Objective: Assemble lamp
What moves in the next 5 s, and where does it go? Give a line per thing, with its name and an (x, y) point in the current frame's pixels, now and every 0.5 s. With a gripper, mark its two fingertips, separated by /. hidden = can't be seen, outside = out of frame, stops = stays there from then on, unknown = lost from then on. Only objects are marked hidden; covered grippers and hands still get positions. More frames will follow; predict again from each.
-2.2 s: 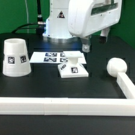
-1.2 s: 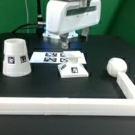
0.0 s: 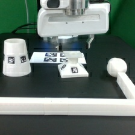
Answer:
white square lamp base: (73, 66) (73, 66) (73, 66) (73, 66) (75, 68) (81, 72) (94, 81) (108, 90) (112, 92) stops
gripper: (61, 50)/(84, 48) (62, 52)/(84, 51) (60, 59)/(82, 57) (64, 59)/(81, 57) (64, 59)/(81, 57) (72, 64)/(90, 62) (87, 74)/(107, 72) (97, 83)/(120, 81) (103, 84)/(126, 82) (100, 84)/(129, 81) (88, 66)/(115, 64)

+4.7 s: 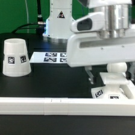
white square lamp base: (113, 92) (112, 91) (110, 91) stops
gripper: (98, 83)/(128, 80) (90, 58)/(117, 56) (99, 56)/(125, 54) (102, 57)/(127, 56) (102, 58)/(126, 57) (104, 58)/(128, 56) (105, 58)/(129, 57) (103, 62)/(126, 61) (104, 67)/(127, 66) (104, 70)/(126, 70) (106, 70)/(124, 70)

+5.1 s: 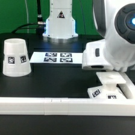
white lamp bulb: (116, 66) (110, 42) (111, 43) (111, 37) (113, 34) (106, 38) (109, 41) (116, 44) (115, 48) (114, 53) (114, 56)
gripper: (106, 70)/(124, 70) (100, 50)/(120, 46) (101, 49)/(122, 46) (99, 40)/(122, 36) (102, 38)/(126, 34) (94, 38)/(119, 36) (97, 40)/(121, 38) (105, 43)/(128, 42) (104, 47)/(127, 46) (104, 52)/(128, 50) (103, 55)/(126, 53)

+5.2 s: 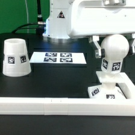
white square lamp base: (109, 90) (109, 90) (109, 91) (109, 91) (109, 91) (109, 91) (109, 91) (109, 91) (110, 91) (111, 90) (112, 91)
white lamp bulb: (114, 57) (113, 58) (112, 58) (110, 58) (111, 57) (113, 57) stops
gripper: (103, 56)/(126, 54) (103, 57)/(127, 55) (101, 57)/(129, 55) (100, 51)/(128, 49) (101, 43)/(129, 41) (101, 47)/(129, 42) (102, 53)/(129, 47) (102, 54)/(125, 49) (102, 54)/(127, 50) (101, 52)/(127, 51) (103, 51)/(125, 53)

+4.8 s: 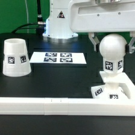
gripper: (102, 51)/(126, 52) (107, 50)/(124, 53) (105, 50)/(127, 54) (99, 52)/(129, 52) (97, 53)/(129, 49) (98, 54)/(126, 48) (103, 55)/(122, 48) (111, 56)/(116, 48) (115, 57)/(111, 49) (115, 57)/(109, 49) (114, 56)/(110, 50)

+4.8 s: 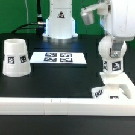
white lamp bulb: (113, 58) (114, 58) (115, 58) (116, 58) (115, 58) (114, 59) (115, 59) stops
gripper: (114, 56)/(110, 50) (112, 56)/(115, 50) (106, 55)/(124, 50) (104, 54)/(127, 52) (102, 53)/(128, 53) (102, 52)/(127, 55) (106, 51)/(126, 57) (109, 51)/(126, 57) (106, 52)/(134, 56) (102, 55)/(134, 54) (103, 57)/(134, 53)

